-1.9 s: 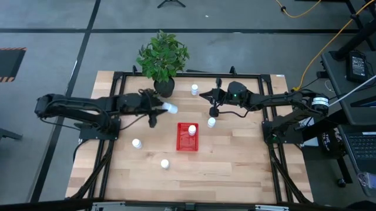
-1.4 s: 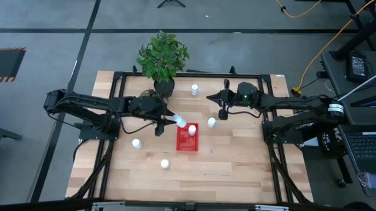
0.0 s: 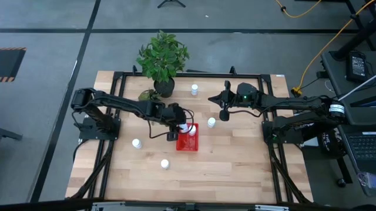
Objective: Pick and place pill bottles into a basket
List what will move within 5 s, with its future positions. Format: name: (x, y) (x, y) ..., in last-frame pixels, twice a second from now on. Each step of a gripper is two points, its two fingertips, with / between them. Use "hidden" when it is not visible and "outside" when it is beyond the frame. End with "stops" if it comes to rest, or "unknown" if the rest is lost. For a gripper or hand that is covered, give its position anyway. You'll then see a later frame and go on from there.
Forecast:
robot's left gripper: (183, 123)/(183, 128) (182, 125)/(182, 131) (183, 125)/(183, 130) (184, 125)/(183, 131) (184, 124)/(184, 130) (184, 122)/(184, 130) (184, 122)/(184, 130) (186, 124)/(185, 132) (175, 116)/(175, 124) (169, 116)/(169, 120) (163, 113)/(163, 113)

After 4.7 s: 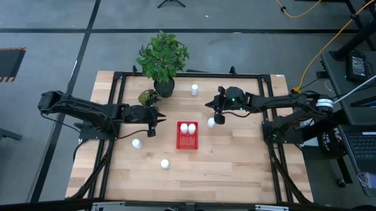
robot's left gripper: (166, 117)/(166, 119) (162, 110)/(162, 110) (164, 108)/(164, 108) stops
robot's right gripper: (205, 105)/(205, 105) (203, 95)/(203, 94) (198, 89)/(198, 86) (198, 93)/(200, 84) (197, 94)/(200, 85) (195, 92)/(198, 84) (194, 92)/(198, 83) (195, 92)/(198, 85) stops

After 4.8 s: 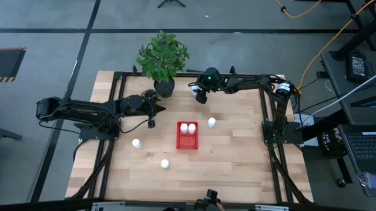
white pill bottle: (194, 90) (195, 90) (195, 91) (198, 95) (200, 108) (198, 122) (195, 132) (193, 134) stops
robot's right gripper: (194, 90)/(195, 85) (194, 90)/(196, 85) (195, 90)/(196, 86) (198, 94)/(199, 89) (201, 109)/(201, 104) (200, 123)/(199, 118) (197, 134)/(197, 128) (192, 136)/(192, 130) stops

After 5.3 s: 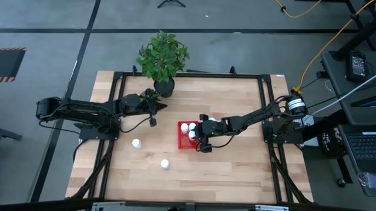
robot's left gripper: (167, 106)/(167, 106) (167, 106)/(167, 106) (167, 106)/(167, 106) (167, 105)/(168, 107) (167, 105)/(168, 108) (169, 113)/(169, 122) (170, 119)/(169, 131) (169, 142)/(168, 154) (169, 158)/(168, 170) (166, 159)/(166, 171) (165, 157)/(166, 168)
robot's right gripper: (192, 138)/(192, 132) (193, 138)/(192, 132) (193, 138)/(192, 131) (193, 139)/(193, 130) (194, 137)/(193, 127) (197, 128)/(197, 119) (203, 116)/(203, 116) stops

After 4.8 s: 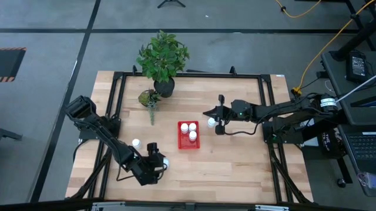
white pill bottle: (165, 164) (165, 163) (164, 163) (164, 163) (163, 162) (162, 154) (170, 148) (178, 142) (183, 137) stops
robot's left gripper: (166, 157)/(166, 169) (165, 156)/(166, 167) (165, 158)/(165, 166) (165, 159)/(165, 165) (164, 159)/(163, 165) (163, 151)/(162, 157) (168, 143)/(167, 150) (177, 136)/(177, 142) (183, 132)/(182, 138) stops
robot's right gripper: (203, 114)/(203, 114) (203, 114)/(203, 114) (203, 114)/(203, 114) (203, 114)/(203, 114) (204, 115)/(204, 115) (203, 122)/(203, 121) (203, 128)/(203, 128) stops

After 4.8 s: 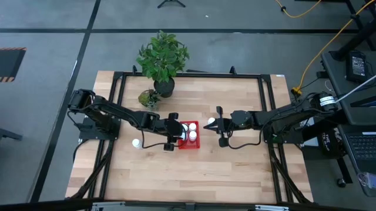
robot's left gripper: (184, 132)/(183, 137) (184, 133)/(184, 138) (184, 132)/(184, 139) (185, 131)/(184, 138) (187, 130)/(186, 137) (179, 129)/(178, 136) (164, 133)/(164, 133) (158, 132)/(158, 132) (159, 127)/(159, 127) (160, 124)/(160, 124) (160, 121)/(160, 121)
robot's right gripper: (204, 128)/(204, 128) (204, 128)/(204, 128) (204, 128)/(204, 128) (204, 128)/(204, 128) (204, 128)/(204, 128) (205, 129)/(205, 129) (209, 126)/(209, 126) (215, 127)/(216, 120) (214, 130)/(217, 119) (212, 126)/(216, 116) (210, 125)/(213, 116)

